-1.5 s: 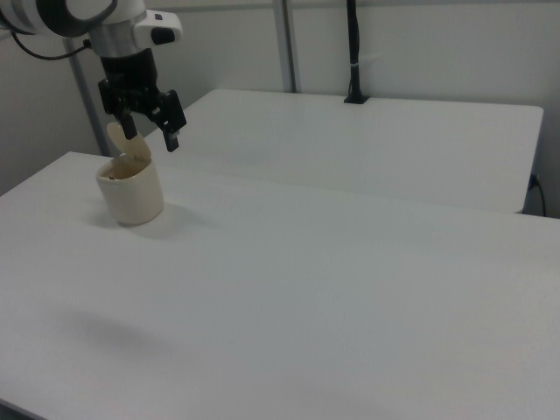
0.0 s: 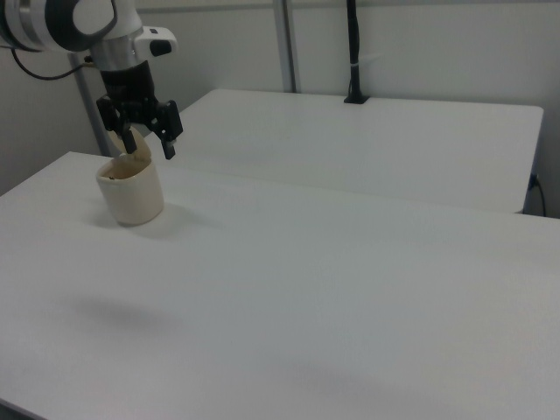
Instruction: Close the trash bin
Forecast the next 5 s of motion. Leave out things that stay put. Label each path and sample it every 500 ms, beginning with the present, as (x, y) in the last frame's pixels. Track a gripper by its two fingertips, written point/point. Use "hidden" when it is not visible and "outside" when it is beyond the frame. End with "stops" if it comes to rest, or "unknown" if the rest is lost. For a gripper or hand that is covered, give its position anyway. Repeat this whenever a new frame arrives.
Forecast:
cream trash bin lid: (129, 142) (129, 142) (129, 142) (129, 142) (129, 142) (126, 146) (124, 150) (122, 155) (123, 164) stops
gripper: (171, 156)/(135, 151) (139, 142)/(138, 141) (129, 128)/(129, 128) (138, 113)/(138, 112) (138, 123)/(138, 122) (134, 126)/(133, 125) (130, 134)/(130, 133) (121, 148)/(121, 148) (120, 164)/(119, 163) (118, 168)/(118, 168) (117, 170)/(117, 169)

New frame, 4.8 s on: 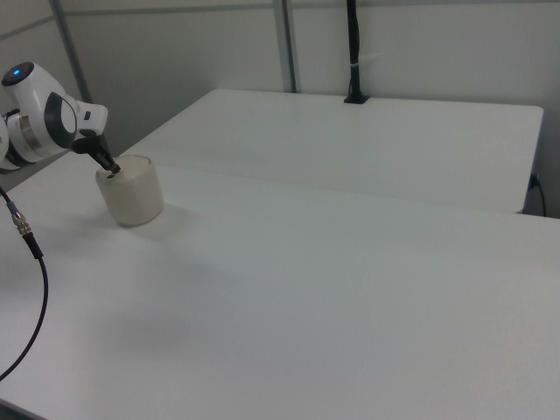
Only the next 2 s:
gripper: (117, 170)/(117, 170) (117, 165)/(116, 165) (111, 139)/(110, 139) (120, 146)/(109, 141) (130, 156)/(96, 146)

